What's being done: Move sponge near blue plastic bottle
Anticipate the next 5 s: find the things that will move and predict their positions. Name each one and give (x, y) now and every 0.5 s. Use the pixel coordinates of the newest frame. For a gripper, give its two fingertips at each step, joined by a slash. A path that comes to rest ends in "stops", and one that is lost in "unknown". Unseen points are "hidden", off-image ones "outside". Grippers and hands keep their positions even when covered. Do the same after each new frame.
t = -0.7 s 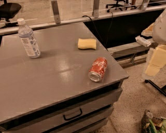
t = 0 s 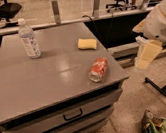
yellow sponge: (87, 44) (87, 44) (87, 44) (87, 44) (87, 44) (87, 44) (87, 44) (86, 45) (85, 45) (81, 41) (68, 31)
robot gripper: (137, 71)/(133, 30) (119, 58)/(117, 24) (101, 44)/(101, 18) (96, 44)/(96, 20) (90, 43)/(92, 22) (86, 45)/(89, 25) (87, 50)/(89, 34) (86, 51)/(88, 42) (86, 49)/(87, 43) (82, 46)/(83, 39) (70, 37)/(71, 30)

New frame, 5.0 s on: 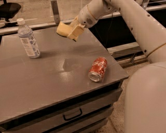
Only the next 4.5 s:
yellow sponge: (68, 31) (59, 29) (56, 30) (55, 32) (51, 35) (50, 36) (47, 39) (46, 40) (45, 42) (50, 50)
robot gripper: (70, 37)/(71, 30) (61, 35)/(62, 28) (58, 36)/(58, 28) (56, 38)/(56, 31) (53, 42)/(53, 33) (51, 43)/(51, 35) (49, 45)/(49, 37) (47, 46)/(48, 38) (46, 48)/(46, 39) (50, 52)/(48, 32)

